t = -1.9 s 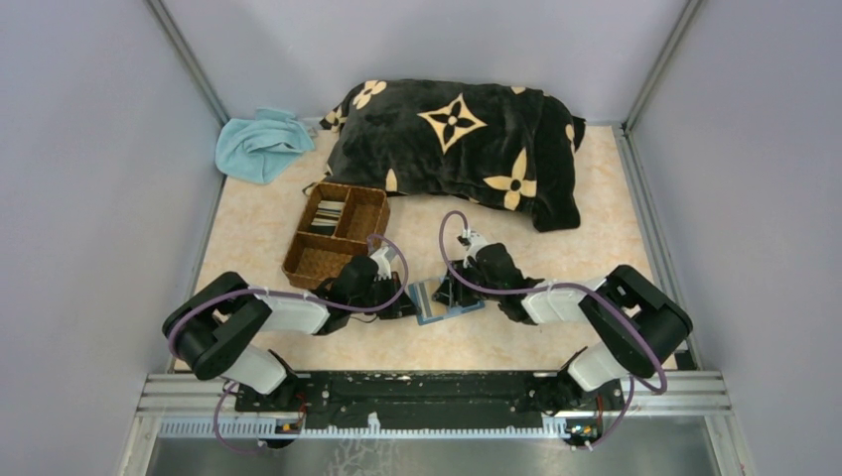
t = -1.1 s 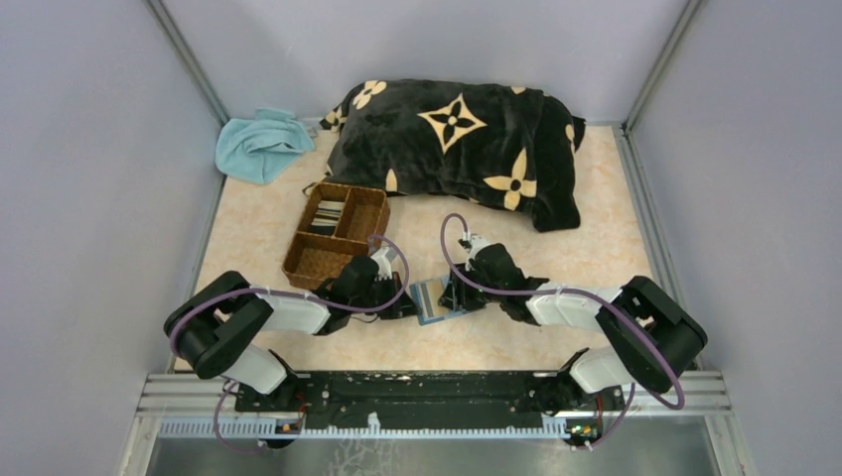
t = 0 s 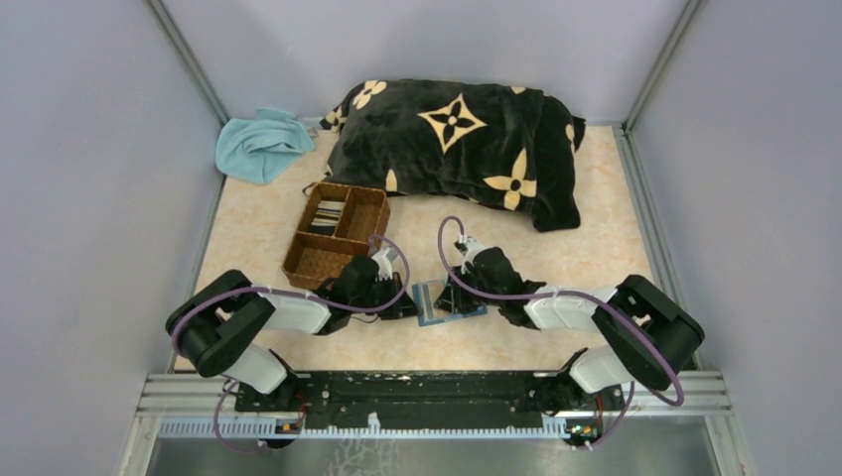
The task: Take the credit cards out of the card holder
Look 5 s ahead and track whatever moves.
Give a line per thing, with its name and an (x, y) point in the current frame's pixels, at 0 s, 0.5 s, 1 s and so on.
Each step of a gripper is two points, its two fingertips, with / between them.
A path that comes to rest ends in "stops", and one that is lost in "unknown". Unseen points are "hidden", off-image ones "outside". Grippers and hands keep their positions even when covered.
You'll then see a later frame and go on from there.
gold credit card: (437, 300) (438, 300) (433, 300) (436, 299) (439, 299) (447, 300) (456, 303) stops
robot's left gripper: (422, 311)/(422, 311) (422, 312)/(422, 312) (414, 310)/(423, 309) (419, 309)/(424, 308) (423, 307)/(430, 306) (439, 303)/(445, 303) (445, 310)/(450, 311) (441, 308)/(451, 309) (436, 303)/(450, 304) (444, 308)/(451, 308) (449, 309)/(449, 309)
robot's right gripper: (434, 304)/(438, 303) (436, 305)/(436, 305) (439, 303)/(439, 303) (441, 301)/(442, 301) (445, 297)/(447, 297) (450, 296)/(452, 296) (473, 274)/(476, 274) (473, 296)/(473, 296) (474, 304)/(474, 304) stops

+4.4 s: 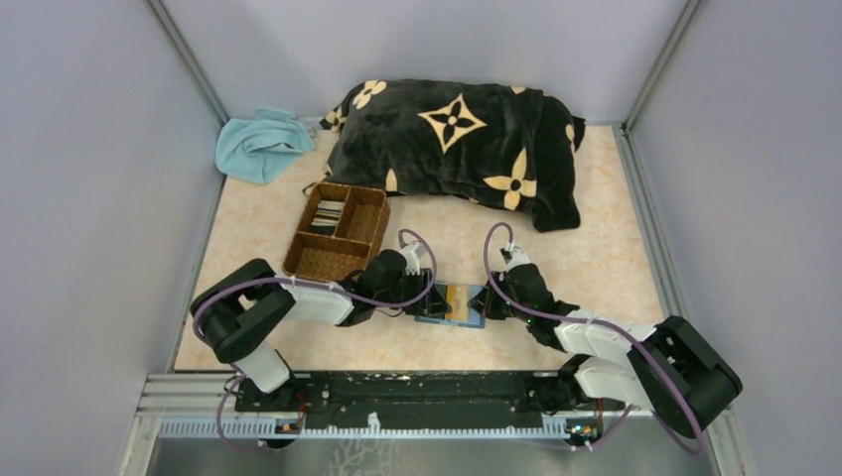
gold credit card: (457, 304) (455, 302) (453, 300) (449, 296) (445, 292) (446, 291) (446, 296) (441, 317) (438, 324) (426, 297) (371, 263)
robot's left gripper: (443, 308)/(450, 308) (449, 309)/(449, 309) (441, 306)/(441, 306) (422, 292)/(422, 292) (426, 294)/(426, 294) (437, 301)/(437, 301) (435, 302)/(437, 304) (433, 295)/(435, 302) (435, 315)/(435, 316) (423, 293)/(423, 293) (361, 251)/(361, 251)
robot's right gripper: (470, 302)/(470, 302) (468, 302)/(468, 302) (468, 302)/(468, 302) (468, 303)/(469, 303) (454, 299)/(464, 295) (452, 300)/(453, 299) (454, 304)/(454, 304) (449, 324)/(449, 324) (447, 331)/(447, 331) (446, 328)/(449, 322) (448, 324)/(453, 320)

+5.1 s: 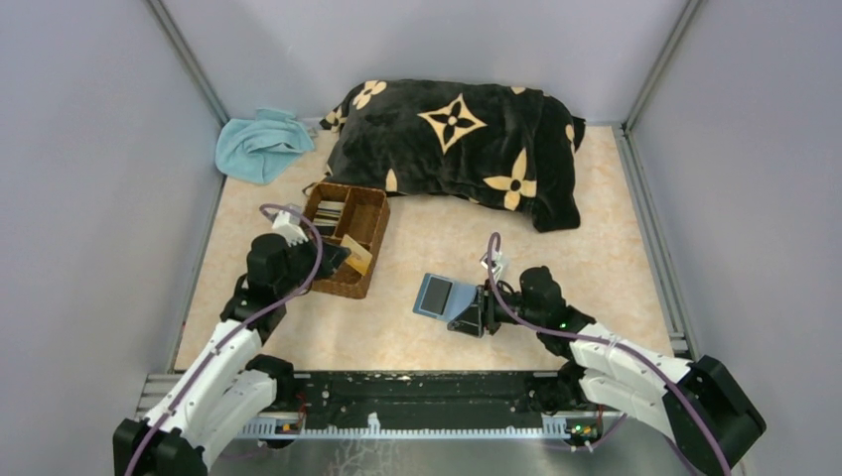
gold credit card: (354, 254) (329, 249) (319, 232) (322, 221) (323, 220) (323, 223) (324, 225) (323, 226) (322, 226) hidden (324, 225)
robot's left gripper: (349, 250)/(349, 250) (319, 249)/(319, 249) (304, 228)/(304, 228) (312, 214)/(312, 214) (310, 216)/(310, 216) (307, 225)/(312, 214) (312, 205)/(313, 204) (402, 248)/(402, 248) (409, 272)/(409, 272) (325, 204)/(330, 200) (317, 211)/(325, 205)
robot's right gripper: (448, 324)/(453, 320) (446, 323)/(452, 319) (446, 323)/(451, 319) (447, 324)/(452, 320) (447, 324)/(452, 320) (448, 325)/(453, 321) (452, 318)/(452, 318) (459, 306)/(459, 306) (459, 302)/(459, 302) (458, 302)/(458, 302) (460, 308)/(460, 308)

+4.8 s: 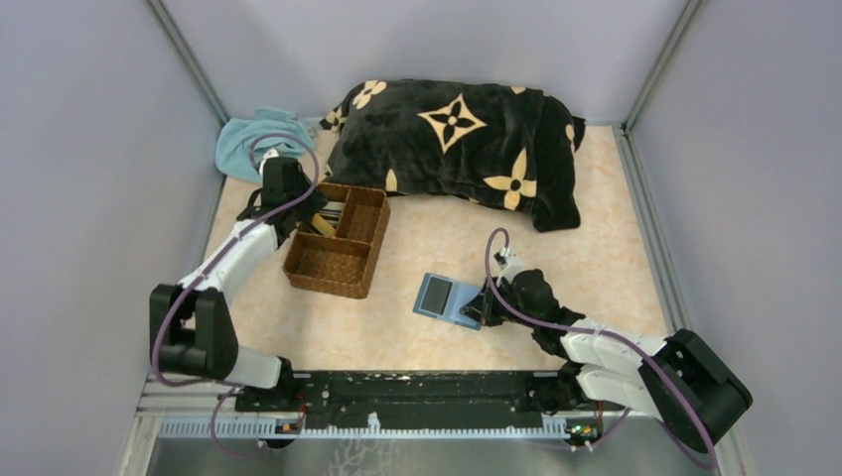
robot's left gripper: (315, 204)/(323, 197) (320, 219)/(328, 212) (323, 210)/(330, 204) (399, 236)/(399, 236) (415, 266)/(416, 266) (427, 279)/(427, 279) (417, 294)/(417, 294) (423, 292)/(423, 292) (427, 303)/(427, 303) stops
robot's right gripper: (460, 309)/(460, 309) (460, 308)/(460, 308) (461, 308)/(461, 308) (456, 310)/(456, 310) (453, 330)/(453, 330) (462, 323)/(462, 323) (467, 323)/(467, 323) (454, 306)/(454, 306) (449, 296)/(452, 296) stops

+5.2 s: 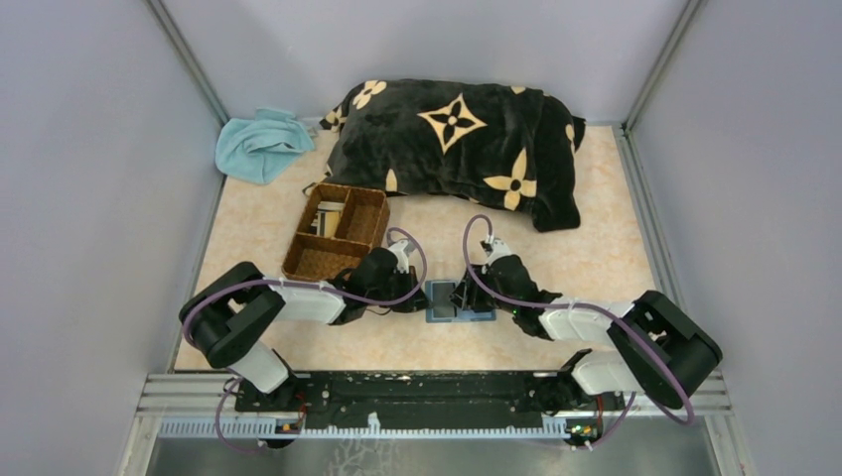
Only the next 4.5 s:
robot's right gripper: (449, 296)/(459, 296) (442, 294)/(452, 293) (442, 300)/(451, 299) (436, 305)/(443, 304) (432, 306)/(438, 306) (440, 306)/(447, 306) (451, 304)/(457, 304) (459, 303)/(459, 303) (463, 302)/(463, 302) (468, 302)/(468, 302)

